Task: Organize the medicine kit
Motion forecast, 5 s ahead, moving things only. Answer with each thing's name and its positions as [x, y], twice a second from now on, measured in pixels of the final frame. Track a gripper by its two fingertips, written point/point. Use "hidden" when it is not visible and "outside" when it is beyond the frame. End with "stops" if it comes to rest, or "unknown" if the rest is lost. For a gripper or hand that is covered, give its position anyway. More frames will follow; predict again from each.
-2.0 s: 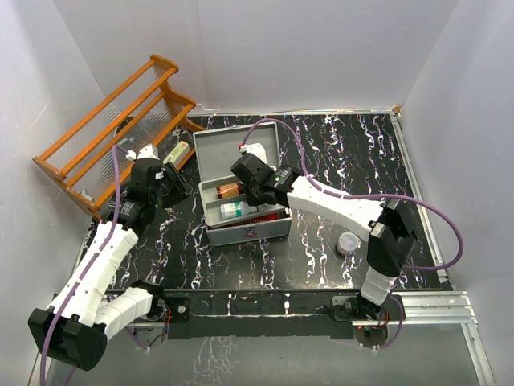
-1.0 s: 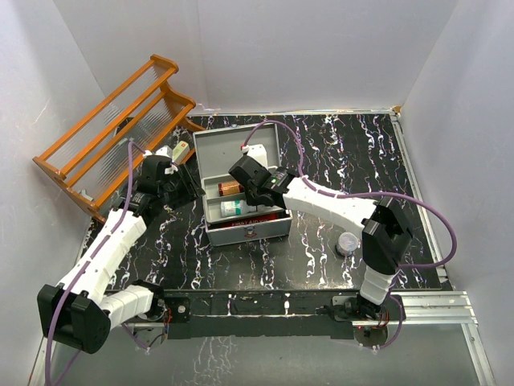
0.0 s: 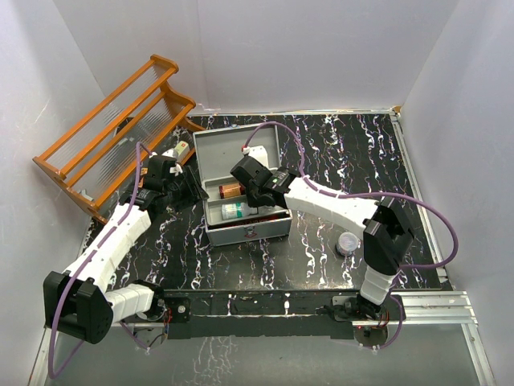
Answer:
amber medicine bottle: [235, 190] [237, 194] [238, 197] stops
robot's left gripper: [196, 201]/[207, 195] [198, 201]/[207, 197] [200, 203]/[207, 200] [199, 205]/[207, 201] [199, 205]/[207, 201] [188, 193]/[204, 186] [176, 164]/[203, 157] [188, 144]/[209, 143] [206, 142]/[219, 145] [205, 147]/[216, 153] [204, 160]/[215, 165]
robot's right gripper: [255, 199]/[257, 199] [256, 203]/[258, 203] [256, 206]/[259, 205] [257, 206]/[259, 205] [257, 206]/[260, 205] [254, 197]/[266, 196] [263, 191]/[278, 191] [273, 194]/[288, 195] [275, 216]/[286, 215] [278, 234]/[285, 233] [280, 227]/[287, 227]

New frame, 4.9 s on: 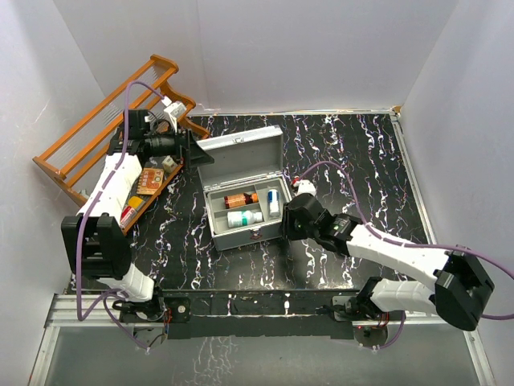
grey metal medicine case: [245, 189] [248, 202] [249, 204] [249, 204] [248, 204] [246, 202] [244, 199] [242, 197] stops
robot's left gripper: [204, 153]/[215, 160] [205, 173]/[215, 180] [202, 182]/[214, 187] [198, 179]/[214, 177] [203, 188]/[217, 183] [203, 198]/[214, 194] [203, 205]/[212, 201] stops
robot's right gripper: [280, 229]/[287, 228] [282, 222]/[289, 222] [282, 214]/[289, 214] [270, 209]/[287, 212] [270, 202]/[283, 209] [271, 190]/[281, 192] [267, 179]/[276, 177] [283, 207]/[297, 203] [274, 209]/[287, 202] [266, 211]/[278, 205] [273, 203]/[284, 200]

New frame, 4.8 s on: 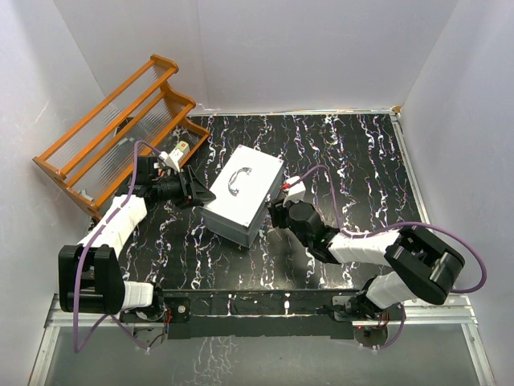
robot's right gripper: [270, 207]/[282, 203] [270, 206]/[280, 202] [267, 207]/[277, 203] [273, 205]/[278, 203] [276, 204]/[279, 203] [278, 202]/[286, 200] [287, 200]/[292, 199] [275, 209]/[286, 204] [271, 203]/[281, 200] [279, 199]/[286, 197] [282, 196]/[287, 194]

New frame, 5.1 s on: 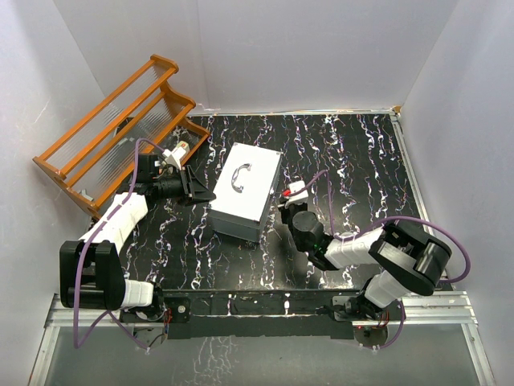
grey metal medicine case: [245, 192] [245, 192] [245, 192] [245, 192] [245, 192] [245, 192] [245, 192] [248, 191] [254, 189] [260, 187] [260, 187]
robot's left gripper: [211, 199]/[215, 197] [211, 199]/[215, 197] [211, 199]/[215, 197] [211, 199]/[215, 197] [211, 199]/[215, 197] [211, 200]/[215, 197] [211, 201]/[217, 196] [216, 195]/[221, 191] [225, 193]/[228, 190] [229, 186]/[237, 181] [183, 169]/[209, 167]
robot's right gripper: [282, 195]/[287, 194] [276, 194]/[282, 192] [275, 192]/[282, 190] [274, 192]/[282, 190] [274, 189]/[282, 187] [273, 188]/[281, 186] [292, 178]/[301, 179] [281, 197]/[288, 198] [281, 193]/[288, 194] [294, 189]/[305, 192] [316, 175]/[339, 179]

